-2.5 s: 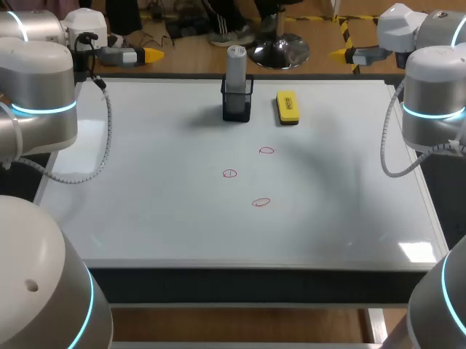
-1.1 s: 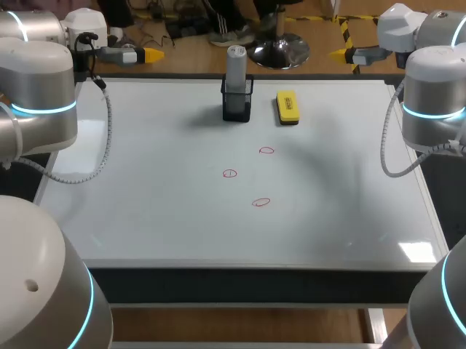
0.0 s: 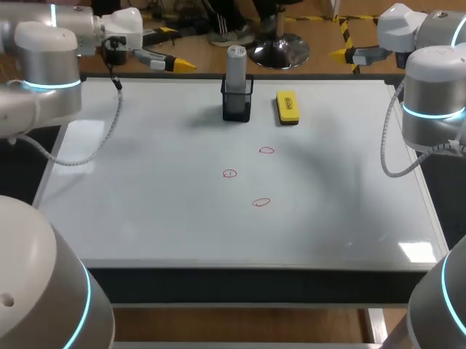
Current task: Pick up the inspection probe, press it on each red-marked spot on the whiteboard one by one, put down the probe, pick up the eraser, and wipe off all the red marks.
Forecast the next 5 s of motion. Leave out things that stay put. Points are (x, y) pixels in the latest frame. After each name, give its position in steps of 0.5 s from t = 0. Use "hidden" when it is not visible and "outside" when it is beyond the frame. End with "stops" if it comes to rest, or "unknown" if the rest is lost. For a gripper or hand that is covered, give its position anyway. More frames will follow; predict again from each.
gray cylindrical inspection probe: (236, 79) (236, 79) (236, 79) (236, 79) (236, 79) (236, 78) (236, 72) (237, 61) (237, 44) (211, 36) (169, 51)
robot's left gripper: (186, 48) (216, 51) (233, 55) (244, 58) (244, 60) (244, 62) (244, 58) (246, 45) (245, 26) (218, 21) (177, 33)

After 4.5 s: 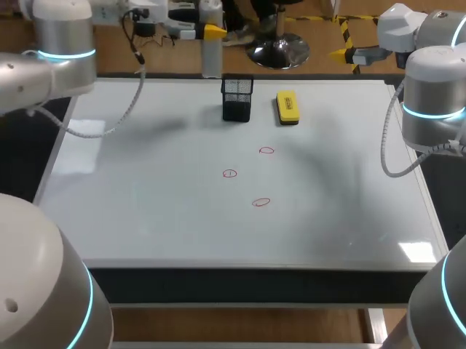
gray cylindrical inspection probe: (211, 36) (169, 51) (145, 63) (138, 67) stops
robot's left gripper: (218, 21) (177, 33) (151, 46) (141, 51) stops
robot's right gripper: (353, 39) (353, 39) (353, 39) (353, 39) (353, 39) (345, 49) (332, 53) (327, 50) (325, 50) (312, 65) (301, 82)

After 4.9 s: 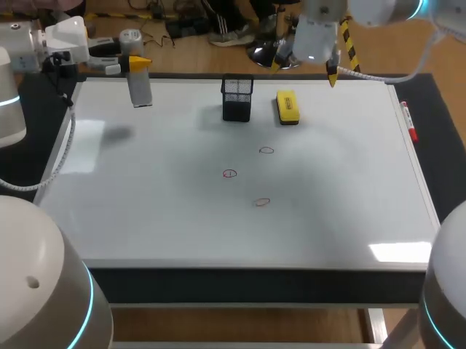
yellow whiteboard eraser: (288, 108) (288, 108) (288, 108) (288, 108) (288, 108) (297, 101) (321, 92) (351, 100) (369, 112) (374, 116) (374, 116)
robot's right gripper: (303, 80) (297, 91) (293, 100) (291, 105) (290, 107) (294, 100) (323, 90) (352, 100) (371, 114) (375, 115) (375, 116)

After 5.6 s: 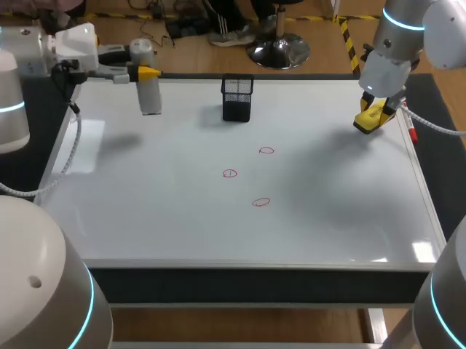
gray cylindrical inspection probe: (146, 77) (178, 94) (204, 116) (221, 129) (228, 139) (229, 142) (229, 144) (229, 144) (229, 145) (229, 145) (221, 142)
robot's left gripper: (152, 60) (185, 78) (210, 100) (231, 115) (236, 124) (237, 127) (237, 129) (237, 130) (238, 131) (238, 131) (231, 127)

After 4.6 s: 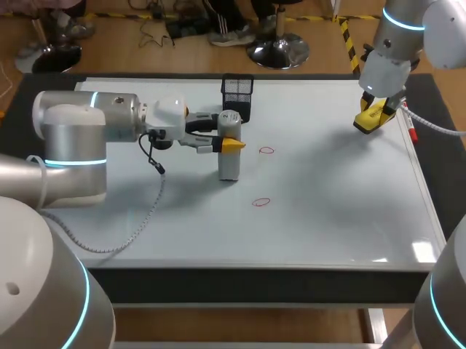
gray cylindrical inspection probe: (229, 145) (219, 142) (182, 146) (153, 155) (130, 165) (116, 172) stops
yellow whiteboard eraser: (374, 116) (374, 116) (374, 116) (374, 116) (374, 116) (370, 118) (349, 127) (310, 143) (266, 161) (232, 170) (217, 174)
robot's left gripper: (238, 131) (226, 127) (189, 129) (149, 141) (122, 152) stops
robot's right gripper: (375, 116) (375, 116) (375, 116) (375, 116) (375, 116) (375, 116) (353, 126) (311, 144) (268, 160) (231, 170) (215, 173)

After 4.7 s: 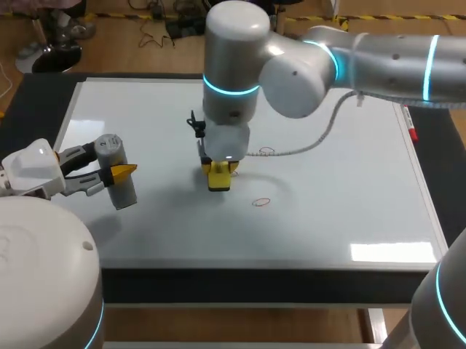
gray cylindrical inspection probe: (116, 172) (116, 172) (116, 172) (116, 172) (116, 172) (116, 172) (116, 172) (116, 172) (120, 169) (145, 149) (190, 118)
yellow whiteboard eraser: (220, 172) (216, 175) (224, 173) (242, 168) (259, 154) (301, 140) (349, 135) (368, 138) (377, 141) stops
robot's left gripper: (120, 153) (120, 153) (120, 153) (120, 153) (120, 153) (120, 153) (120, 153) (120, 153) (120, 153) (148, 130) (196, 99)
robot's right gripper: (220, 170) (216, 174) (224, 172) (244, 168) (255, 156) (299, 139) (350, 133) (378, 139) stops

